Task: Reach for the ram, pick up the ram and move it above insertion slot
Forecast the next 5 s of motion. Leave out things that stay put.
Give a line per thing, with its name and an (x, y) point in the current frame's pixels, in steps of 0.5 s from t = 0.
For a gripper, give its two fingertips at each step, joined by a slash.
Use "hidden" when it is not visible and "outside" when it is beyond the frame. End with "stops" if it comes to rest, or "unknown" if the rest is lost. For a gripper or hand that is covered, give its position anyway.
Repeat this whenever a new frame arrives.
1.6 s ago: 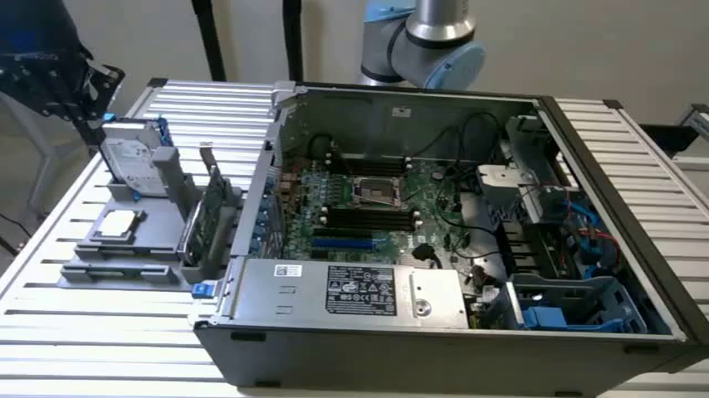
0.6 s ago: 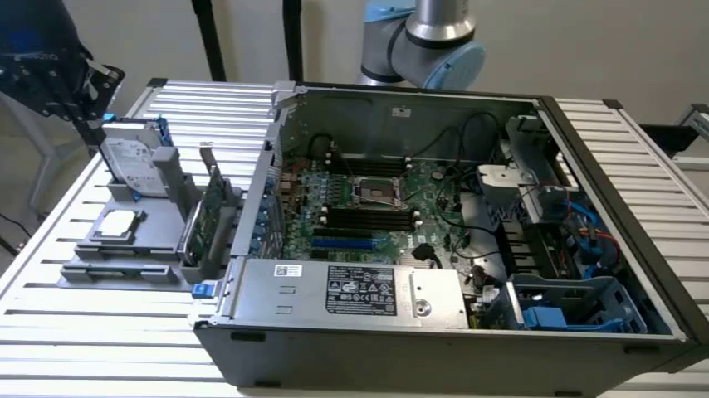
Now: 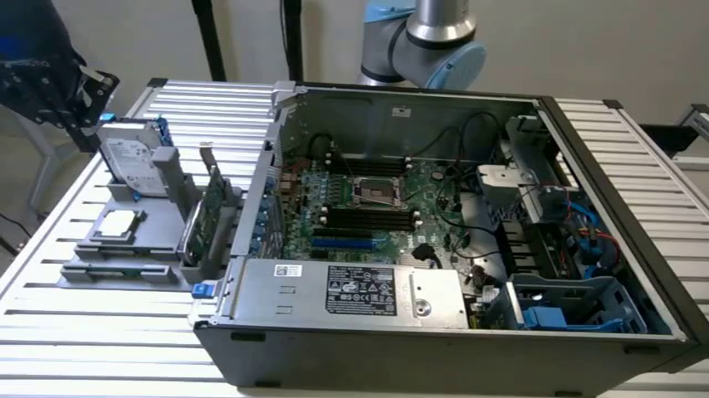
gripper: (93, 149)/(93, 149) (84, 162)/(84, 162) (77, 174)/(76, 174) (76, 177)/(76, 177) (76, 178)/(76, 178) stops

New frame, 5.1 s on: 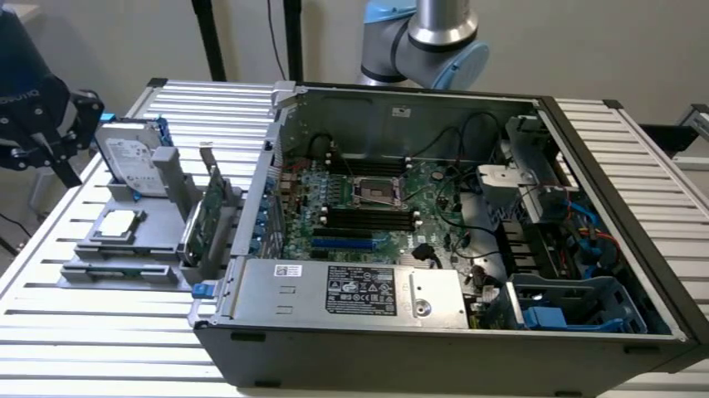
gripper: (75, 182)/(74, 183) (74, 183)/(73, 183) (74, 184)/(74, 184) (75, 186)/(74, 186) (76, 187)/(75, 188) (77, 189)/(76, 189) (78, 191)/(78, 191) (80, 192)/(79, 193) (82, 193)/(82, 194) stops

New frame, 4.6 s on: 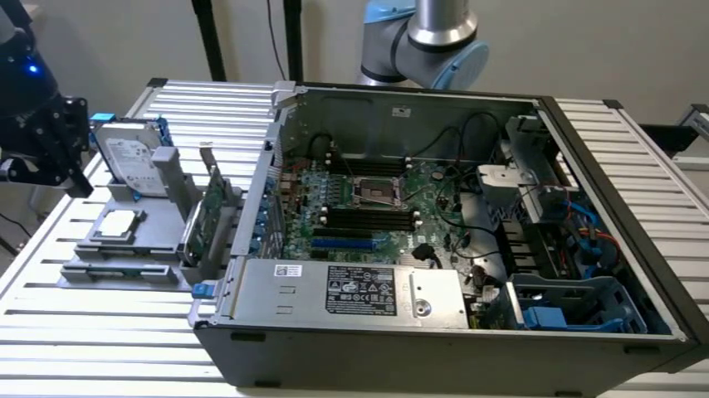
gripper: (84, 195)/(84, 195) (85, 196)/(84, 196) (85, 195)/(84, 196) (87, 192)/(82, 202) (92, 192)/(81, 213) (94, 200)/(83, 221) (96, 208)/(84, 230) (97, 216)/(86, 238) (100, 222)/(88, 244) (103, 227)/(92, 249) (106, 233)/(95, 254)

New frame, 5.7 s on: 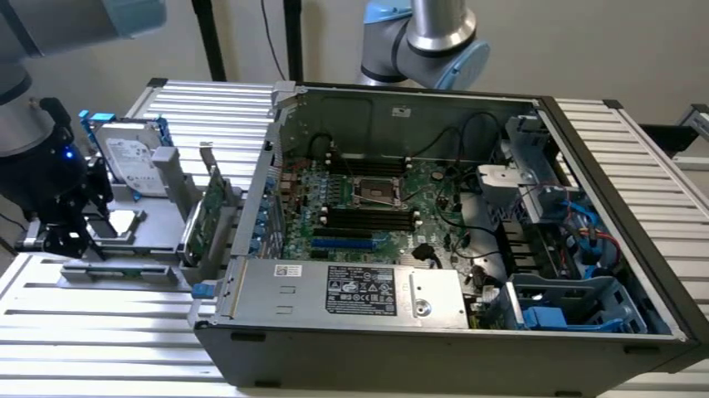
gripper: (109, 240)/(99, 261) (112, 244)/(101, 266) (114, 249)/(104, 271) (117, 254)/(107, 275) (120, 257)/(110, 279) (122, 261)/(113, 283) (126, 264)/(117, 285) (127, 263)/(118, 284) (128, 262)/(119, 283) (125, 269)/(122, 276) (124, 271)/(123, 273)

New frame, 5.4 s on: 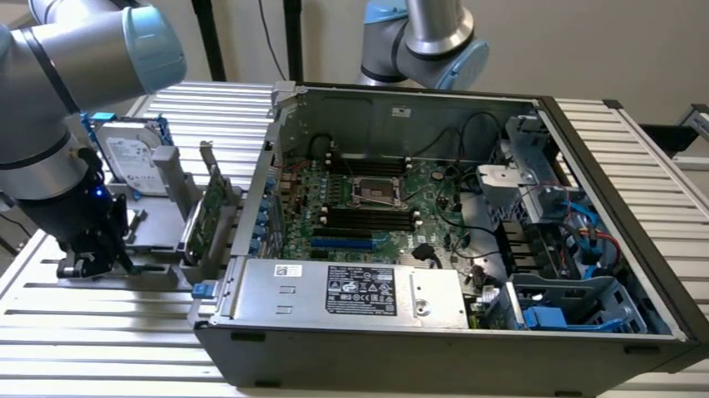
green RAM stick: (116, 271) (110, 263) (104, 255) (100, 246) (99, 235) (98, 223) (97, 211) (97, 197) (99, 181) (102, 165) (111, 154)
gripper: (123, 270)/(123, 272) (120, 266)/(119, 268) (113, 256)/(113, 258) (107, 246)/(106, 248) (102, 235)/(101, 237) (104, 223)/(103, 225) (107, 210)/(106, 212) (111, 196)/(109, 198) (114, 180)/(113, 182) (118, 161)/(117, 163) (126, 150)/(125, 152)

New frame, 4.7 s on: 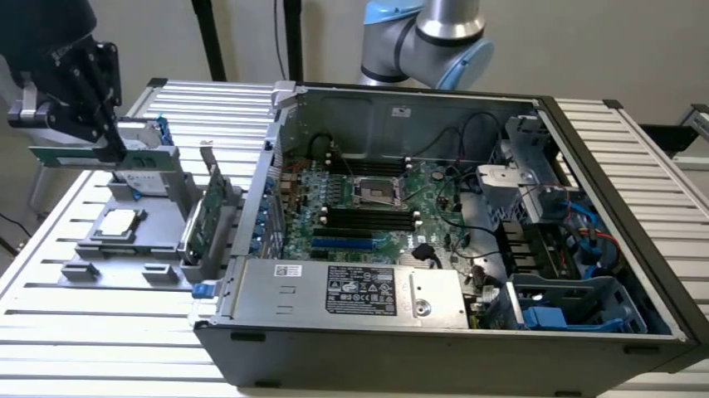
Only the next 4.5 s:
green RAM stick: (105, 158) (115, 151) (126, 145) (138, 140) (155, 139) (178, 139) (201, 139) (223, 139) (247, 139) (275, 140)
gripper: (121, 155)/(119, 157) (130, 148)/(129, 150) (142, 143)/(141, 145) (155, 139)/(154, 141) (175, 136)/(175, 138) (198, 136)/(198, 138) (221, 137)/(221, 139) (244, 136)/(244, 138) (267, 136)/(267, 138) (290, 139)/(290, 141)

